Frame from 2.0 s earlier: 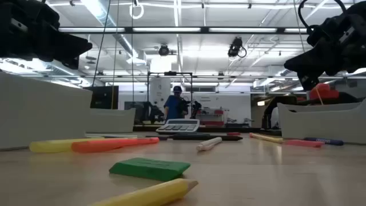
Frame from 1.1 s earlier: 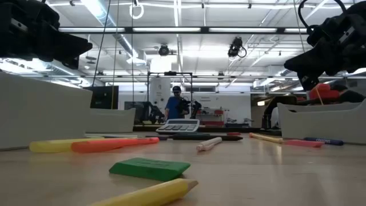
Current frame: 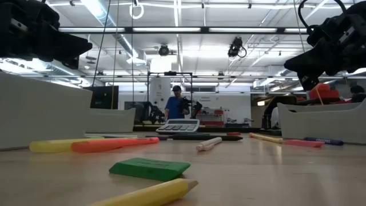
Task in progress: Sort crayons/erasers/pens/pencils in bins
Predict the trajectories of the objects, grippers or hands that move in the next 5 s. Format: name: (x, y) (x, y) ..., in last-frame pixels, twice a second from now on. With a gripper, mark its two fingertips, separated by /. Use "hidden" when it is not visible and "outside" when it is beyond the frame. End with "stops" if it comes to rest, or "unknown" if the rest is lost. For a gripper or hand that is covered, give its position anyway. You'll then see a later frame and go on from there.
white pen with pale yellow cap: (112, 136) (112, 136) (112, 136) (112, 136) (112, 136) (112, 136) (112, 136) (112, 136) (112, 136) (116, 134) (127, 102)
robot's left gripper: (92, 48)/(88, 45) (94, 38)/(91, 34) (93, 12)/(89, 6) (118, 27)/(117, 22) (164, 72)/(163, 69) (147, 112)/(145, 110) (129, 134)/(127, 134) (124, 143)/(123, 143) (130, 144)/(129, 144) (131, 133)/(131, 134) (134, 96)/(134, 96)
robot's right gripper: (285, 66)/(284, 68) (285, 66)/(284, 68) (281, 68)/(280, 70) (278, 68)/(277, 69) (278, 71)/(278, 72) (279, 76)/(278, 78) (279, 81)/(279, 83) stops

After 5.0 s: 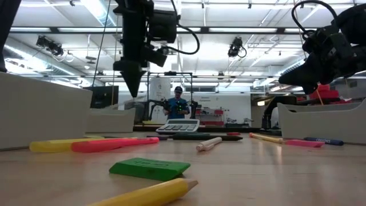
white pen with pale yellow cap: (127, 102) (127, 132) (127, 132) (127, 132) (127, 132) (127, 132) (127, 132) (127, 132) (123, 116) (111, 93) (95, 99)
robot's left gripper: (134, 96)/(134, 96) (136, 102)/(136, 102) (113, 116)/(114, 117) (99, 128)/(99, 131) (108, 129)/(109, 131) (105, 126)/(106, 130) (100, 135)/(102, 137) (103, 138)/(104, 139) (102, 116)/(102, 117) (86, 77)/(86, 78) (68, 91)/(68, 92)

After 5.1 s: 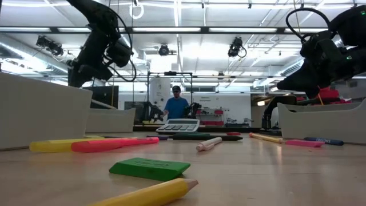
orange-pink highlighter: (115, 144) (115, 144) (115, 144) (115, 144) (115, 144) (115, 144) (113, 144) (113, 143) (116, 142) (120, 86) (66, 42)
yellow highlighter: (82, 144) (82, 144) (82, 144) (82, 144) (82, 144) (82, 144) (82, 144) (84, 144) (93, 141) stops
robot's left gripper: (69, 93)/(70, 94) (76, 92)/(80, 94) (97, 67)/(100, 66) (131, 33)/(134, 27) (127, 99)/(131, 96) (141, 122)/(147, 121) (129, 133)/(134, 134) (127, 151)/(130, 154) (127, 154)/(128, 154) (132, 92)/(134, 90) (79, 44)/(80, 44)
robot's right gripper: (277, 88)/(277, 89) (277, 88)/(277, 89) (277, 88)/(277, 89) (275, 83)/(275, 84) (275, 84)/(274, 85) (277, 91)/(277, 92) (280, 99)/(279, 100) (280, 100)/(280, 101) (281, 101)/(280, 102) (281, 102)/(281, 102) (283, 105)/(283, 105)

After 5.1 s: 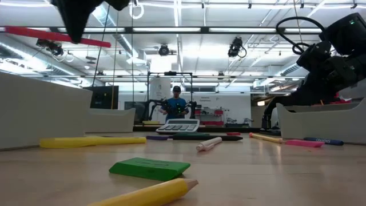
yellow highlighter: (93, 141) (93, 141) (93, 141) (93, 141) (93, 141) (95, 141) (101, 119) (101, 60) (47, 42) hidden hidden
robot's left gripper: (74, 43)/(75, 42) (31, 72)/(32, 71) (58, 69)/(60, 67) (118, 86)/(120, 84) (109, 132)/(111, 135) (111, 146)/(113, 151) (126, 136)/(127, 136) (113, 60)/(113, 60) (71, 47)/(71, 47) (33, 82)/(34, 83) (40, 100)/(40, 104)
robot's right gripper: (284, 106)/(283, 106) (287, 109)/(286, 110) (287, 108)/(286, 109) (290, 106)/(289, 108) (290, 106)/(289, 108) (293, 109)/(292, 111) (297, 109)/(296, 111) (295, 110)/(294, 112) (295, 108)/(295, 109) (285, 87)/(284, 89) (282, 79)/(280, 81)

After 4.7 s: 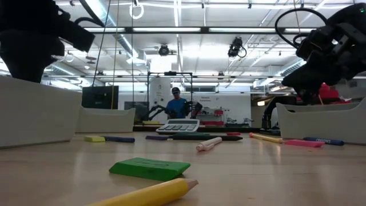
black pen: (206, 137) (206, 137) (206, 137) (206, 137) (206, 137) (207, 137) (212, 104) (211, 107) (209, 106) (206, 103) (205, 105)
robot's left gripper: (28, 98)/(29, 100) (83, 81)/(85, 85) (168, 70)/(170, 71) (195, 59)/(196, 56) (198, 76)/(200, 74) (200, 78)/(201, 77) (198, 88)/(198, 88) (188, 99)/(188, 106) (188, 98)/(188, 110) (192, 100)/(193, 108) (192, 104)/(192, 108)
robot's right gripper: (283, 82)/(282, 84) (273, 64)/(272, 67) (245, 65)/(244, 68) (223, 114)/(222, 114) (226, 140)/(225, 140) (229, 139)/(228, 139) (233, 107)/(232, 108) (234, 113)/(234, 113) (225, 104)/(224, 105) stops

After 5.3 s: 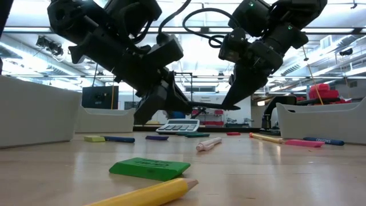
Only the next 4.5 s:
black pen: (204, 105) (196, 106) (174, 78) (157, 38) (92, 60) (46, 62) hidden hidden hidden hidden
robot's left gripper: (191, 106)/(192, 109) (185, 109)/(185, 112) (170, 82)/(171, 84) (149, 45)/(150, 44) (74, 63)/(74, 61) (5, 64)/(4, 62) (2, 65)/(1, 63) (47, 74)/(47, 73) (106, 72)/(108, 70) (148, 49)/(150, 48)
robot's right gripper: (224, 107)/(223, 107) (222, 107)/(221, 108) (224, 108)/(223, 110) (225, 107)/(224, 109) (230, 106)/(227, 107) (230, 106)/(227, 107) (230, 105)/(227, 107) (222, 94)/(219, 97) (211, 73)/(207, 76) (218, 124)/(209, 124)

